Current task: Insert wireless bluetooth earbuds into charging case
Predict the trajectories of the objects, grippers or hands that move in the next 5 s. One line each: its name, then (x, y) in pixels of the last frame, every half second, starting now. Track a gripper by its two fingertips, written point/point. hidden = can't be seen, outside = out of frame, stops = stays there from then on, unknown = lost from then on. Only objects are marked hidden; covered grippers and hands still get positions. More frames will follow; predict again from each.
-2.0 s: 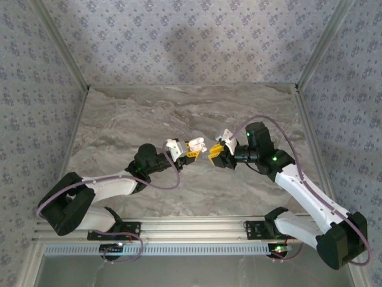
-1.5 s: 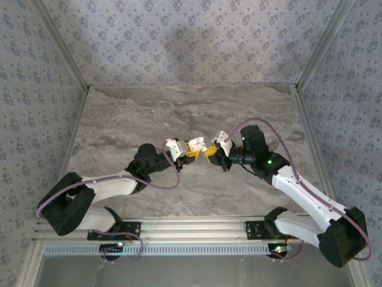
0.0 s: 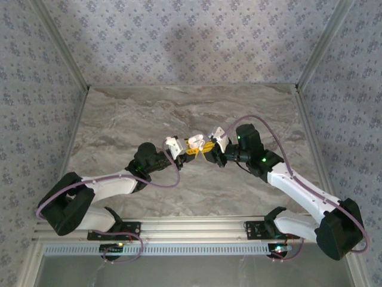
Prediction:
white charging case: (196, 142) (196, 141) (196, 141) (194, 142) (193, 142) (190, 143) (182, 141) (174, 140) (168, 139) stops
white earbud: (201, 146) (201, 146) (201, 146) (203, 151) (205, 157) (207, 161) hidden hidden hidden (199, 153) (199, 152)
robot's left gripper: (197, 143)/(199, 147) (197, 142)/(199, 146) (197, 142)/(199, 146) (197, 145)/(199, 148) (197, 146)/(199, 149) (189, 143)/(192, 146) (176, 139)/(179, 141) (169, 141)/(172, 143) (166, 141)/(170, 143) stops
robot's right gripper: (201, 152)/(203, 149) (200, 152)/(202, 148) (200, 152)/(202, 148) (203, 153)/(205, 149) (206, 160)/(208, 157) (211, 159)/(217, 157) (207, 153)/(216, 153) (196, 162)/(203, 163) (197, 163)/(204, 165) (194, 152)/(203, 154) (197, 150)/(206, 153)

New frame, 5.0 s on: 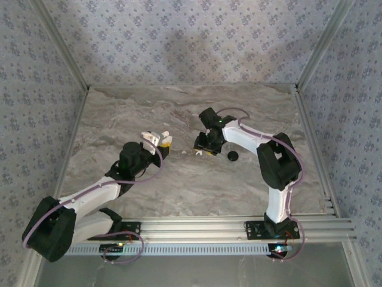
robot's right gripper: (197, 150)/(206, 153) (195, 152)/(203, 156) (191, 144)/(199, 147) (195, 149)/(203, 153) (194, 148)/(200, 152) (193, 147)/(199, 151) (192, 150)/(199, 154) (192, 148)/(200, 152) (194, 146)/(200, 150) (193, 147)/(198, 149) (199, 163)/(205, 162)

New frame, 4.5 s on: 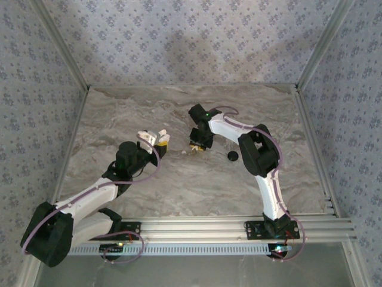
white earbud: (195, 148) (200, 156) (206, 163) (210, 169) stops
robot's right gripper: (193, 147)/(198, 149) (199, 162)/(204, 162) (205, 168)/(211, 166) (202, 166)/(211, 162) (207, 163)/(218, 164) (206, 167)/(215, 168) stops

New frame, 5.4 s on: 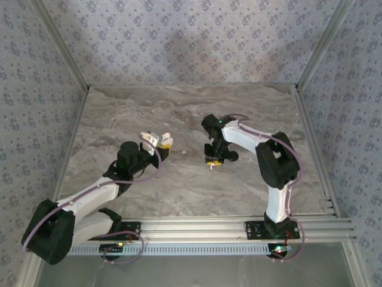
white charging case: (167, 141) (182, 147) (191, 147) (191, 145) (191, 144) stops
white earbud: (212, 166) hidden hidden hidden hidden hidden hidden hidden (199, 144) stops
robot's left gripper: (166, 142)/(169, 145) (183, 149)/(185, 152) (192, 149)/(193, 152) (191, 145)/(193, 149) (191, 144)/(193, 148) stops
robot's right gripper: (209, 164)/(214, 165) (210, 135)/(215, 135) (203, 137)/(208, 136) (199, 138)/(204, 137) (198, 138)/(202, 136) (196, 138)/(200, 137) (194, 140)/(199, 139) (192, 141)/(201, 138) (205, 136)/(211, 130) (205, 151)/(207, 148) (201, 150)/(202, 149)

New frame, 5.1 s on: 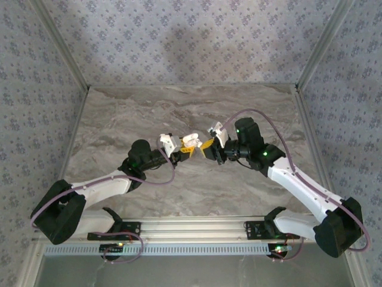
white charging case: (190, 141) (191, 140) (191, 140) (190, 139) (190, 139) (190, 138) (190, 140) (192, 142) (196, 151) (200, 155) (198, 156)
white earbud: (198, 143) (197, 143) (197, 143) (196, 143) (195, 142) (195, 141) (196, 143) (198, 145) (202, 154) (205, 164) (208, 190)
robot's left gripper: (192, 142)/(194, 146) (192, 141)/(194, 145) (192, 141)/(194, 145) (191, 140)/(193, 144) (191, 140)/(193, 144) (190, 140)/(192, 144) (191, 141)/(193, 144) (192, 142)/(194, 146) (197, 152)/(198, 155) (200, 156)/(202, 160) (198, 156)/(200, 160)
robot's right gripper: (200, 150)/(201, 148) (199, 149)/(200, 147) (199, 148)/(200, 146) (196, 149)/(199, 145) (195, 149)/(198, 144) (194, 148)/(198, 144) (195, 148)/(198, 145) (198, 151)/(201, 149) (203, 159)/(206, 156) (205, 164)/(209, 162) (212, 166)/(218, 166)

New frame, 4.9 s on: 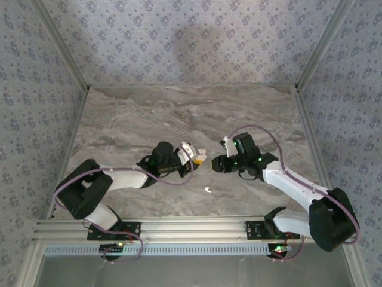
white charging case: (201, 157) (188, 154) (182, 154) (181, 154) (181, 154) (182, 154) (187, 150) (194, 142) (196, 138) stops
white earbud: (208, 190) (208, 190) (208, 190) (207, 190) (207, 191) (210, 182) (212, 156) (207, 135) (202, 131) stops
robot's left gripper: (199, 157)/(201, 160) (186, 155)/(188, 158) (180, 155)/(182, 158) (179, 155)/(181, 158) (179, 155)/(181, 158) (179, 156)/(181, 159) (185, 152)/(188, 155) (195, 142)/(198, 145) (197, 139)/(200, 142) (197, 137)/(199, 140) (197, 136)/(200, 139)
robot's right gripper: (211, 166)/(217, 165) (210, 182)/(217, 180) (204, 188)/(210, 185) (204, 190)/(208, 188) (205, 190)/(207, 189) (209, 184)/(210, 184) (213, 151)/(214, 151) (211, 133)/(212, 133) (204, 129)/(204, 129) (204, 133)/(205, 133) (205, 133)/(206, 133)

